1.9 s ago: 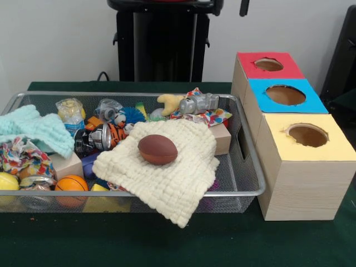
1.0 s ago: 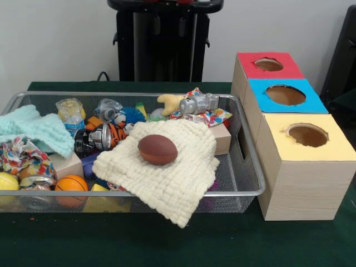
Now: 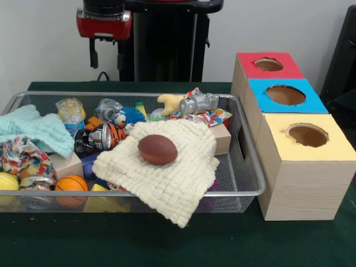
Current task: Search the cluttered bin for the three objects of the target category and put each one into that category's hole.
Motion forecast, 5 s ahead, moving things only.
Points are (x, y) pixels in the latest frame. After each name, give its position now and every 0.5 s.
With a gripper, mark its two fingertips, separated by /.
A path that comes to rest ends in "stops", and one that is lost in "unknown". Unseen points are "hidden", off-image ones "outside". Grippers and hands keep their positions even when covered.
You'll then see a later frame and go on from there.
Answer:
gripper: (115, 70)/(96, 69) (108, 89)/(89, 90) (101, 100)/(82, 101) (94, 104)/(74, 105) (94, 106)/(74, 108) (86, 109)/(65, 110) (80, 111)/(59, 111) (82, 112)/(61, 113) (85, 113)/(64, 114) (82, 114)/(62, 114) (81, 115)/(61, 115)

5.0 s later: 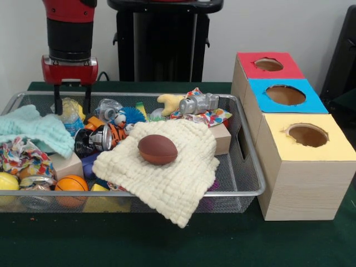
crushed plastic bottle with blue label: (70, 121) (71, 120) (70, 120) (71, 122) (73, 124) (74, 125) (74, 126) (76, 127) (77, 126) (75, 122) (75, 119)
crushed black can: (93, 140) (93, 140) (93, 140) (93, 141) (94, 141) (95, 142) (95, 142) (94, 143) (93, 144) (91, 148) (91, 149)
gripper: (81, 115)/(61, 115) (79, 114)/(59, 115) (69, 109)/(48, 109) (75, 113)/(55, 114) (82, 118)/(63, 119) (86, 120)/(66, 122) (86, 121)/(66, 122) (79, 122)/(79, 122) (81, 123)/(81, 123) (78, 118)/(78, 118) (77, 110)/(77, 110)

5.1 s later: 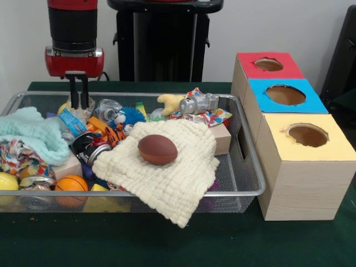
crushed plastic bottle with blue label: (75, 118) (81, 115) (104, 110) (129, 100) (151, 89) (177, 79) (214, 71) (242, 64) (263, 59) (277, 59) (282, 65)
gripper: (78, 109)/(78, 109) (84, 105)/(84, 105) (106, 98)/(106, 98) (130, 90)/(130, 90) (153, 77)/(153, 77) (181, 66)/(181, 66) (219, 58)/(219, 58) (248, 51)/(248, 51) (266, 46)/(266, 46) (280, 46)/(280, 46) (285, 55)/(285, 55)

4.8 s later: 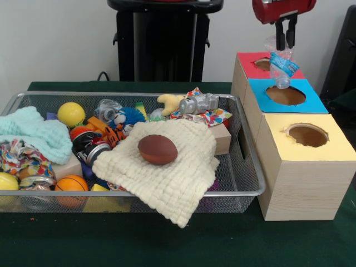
crushed plastic bottle with blue label: (282, 61) (282, 70) (282, 79) (283, 86) (285, 91) (287, 94) (287, 95) (286, 96) (286, 96) hidden hidden
gripper: (284, 50)/(284, 50) (283, 60)/(283, 60) (283, 69)/(283, 69) (284, 77)/(284, 77) (288, 82)/(288, 82) (289, 86)/(289, 86) (289, 86)/(289, 86) (289, 89)/(289, 89) (289, 89)/(289, 89) (294, 88)/(286, 90) (294, 91)/(275, 95)

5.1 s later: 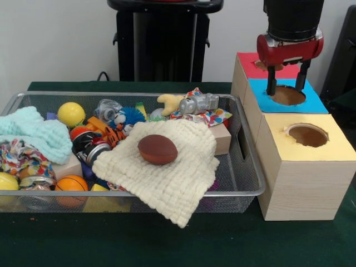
gripper: (294, 92)/(274, 96) (292, 91)/(272, 95) (285, 88)/(264, 92) (266, 93)/(244, 96) (245, 107)/(221, 109) (215, 122)/(191, 123) (204, 121)/(181, 121) (181, 117)/(159, 117) (138, 111)/(117, 111) (133, 108)/(113, 107) (137, 116)/(117, 116)

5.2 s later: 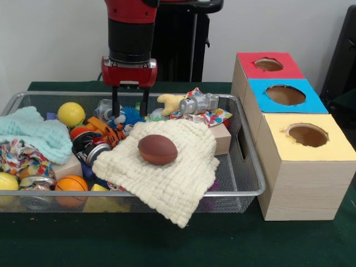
crushed clear plastic bottle: (108, 111) (108, 111) (108, 111) (108, 111) (108, 111) (105, 113) stops
gripper: (137, 117)/(118, 117) (133, 116)/(113, 116) (127, 108)/(108, 108) (121, 102)/(103, 102) (126, 106)/(108, 107) (132, 114)/(115, 115) (128, 115)/(111, 117) (121, 112)/(103, 113) (114, 108)/(96, 109) (122, 109)/(104, 110) (129, 108)/(112, 110)

